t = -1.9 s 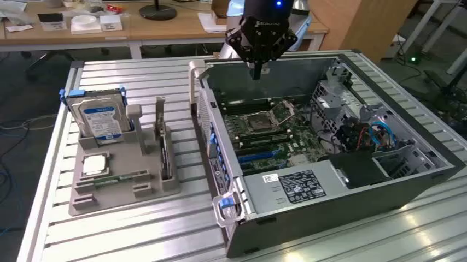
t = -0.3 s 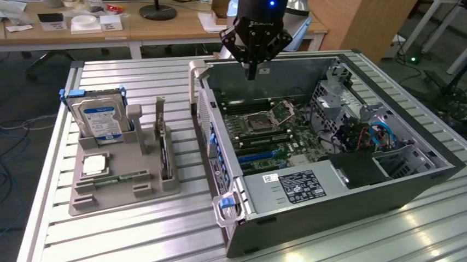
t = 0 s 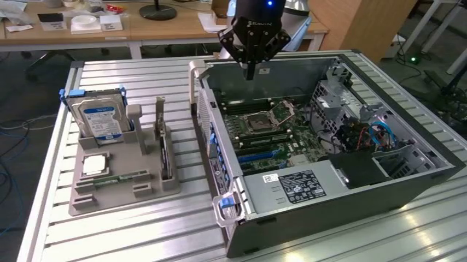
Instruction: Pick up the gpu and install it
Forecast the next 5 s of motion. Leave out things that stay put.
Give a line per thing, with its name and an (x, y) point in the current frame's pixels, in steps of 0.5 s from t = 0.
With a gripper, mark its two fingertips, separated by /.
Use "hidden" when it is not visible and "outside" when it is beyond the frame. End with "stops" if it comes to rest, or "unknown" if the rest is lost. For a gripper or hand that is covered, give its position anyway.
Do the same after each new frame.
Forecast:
gripper: (247, 77)/(247, 77) (244, 78)/(244, 78) (241, 78)/(241, 78) (238, 78)/(238, 78) (236, 78)/(235, 78) (233, 79)/(232, 79) (229, 79)/(229, 79) (226, 79)/(225, 79) (222, 80)/(222, 80) (219, 80)/(218, 80) (215, 80)/(215, 80)

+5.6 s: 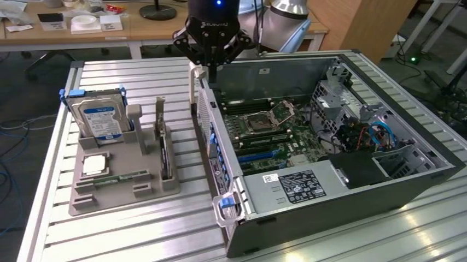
gripper: (210, 81)/(210, 81) (207, 81)/(206, 81) (203, 81)/(202, 81) (198, 82)/(198, 82) (194, 82)/(194, 82) (189, 82)/(189, 82) (185, 83)/(185, 83) (181, 83)/(180, 83) (176, 84)/(175, 84) (171, 84)/(171, 84) (166, 84)/(166, 85)

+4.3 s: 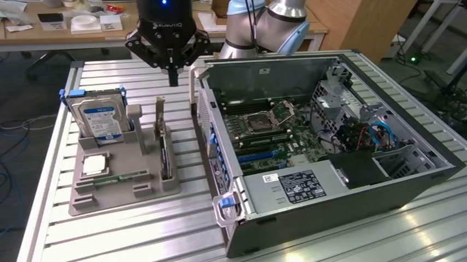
gripper: (173, 84)/(173, 84) (168, 84)/(168, 84) (163, 85)/(163, 85) (159, 85)/(158, 85) (153, 86)/(153, 86) (150, 86)/(150, 86) (150, 86)/(150, 86) (150, 86)/(150, 86) (150, 86)/(149, 86) (156, 86)/(144, 86) (161, 85)/(136, 86)

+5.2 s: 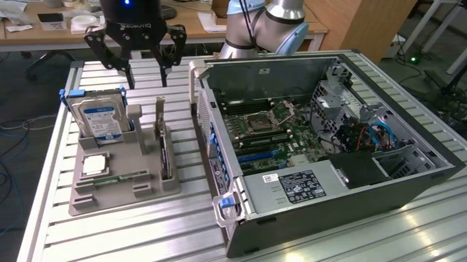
gripper: (161, 85)/(136, 86) (162, 85)/(133, 88) (162, 89)/(133, 92) (163, 92)/(134, 95) (163, 95)/(134, 98) (162, 97)/(134, 100) (163, 100)/(135, 103) (164, 103)/(136, 107) (164, 107)/(137, 110) (166, 110)/(139, 114) (167, 114)/(141, 117)

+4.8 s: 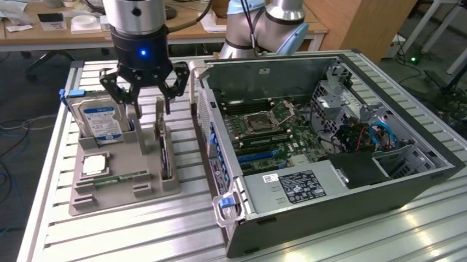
gripper: (166, 112)/(140, 116) (170, 114)/(144, 117) (172, 116)/(146, 119) (172, 118)/(146, 121) (174, 119)/(145, 123) (174, 122)/(145, 126) (174, 125)/(146, 129) (175, 128)/(147, 132) (175, 131)/(148, 135) (176, 134)/(148, 138) (176, 137)/(149, 141)

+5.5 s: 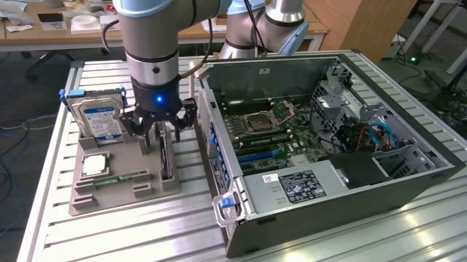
gripper: (176, 140)/(149, 144) (176, 142)/(150, 146) (176, 145)/(151, 149) (177, 147)/(151, 152) (177, 150)/(152, 154) (177, 150)/(152, 154) (175, 151)/(153, 154) (173, 152)/(156, 154) stops

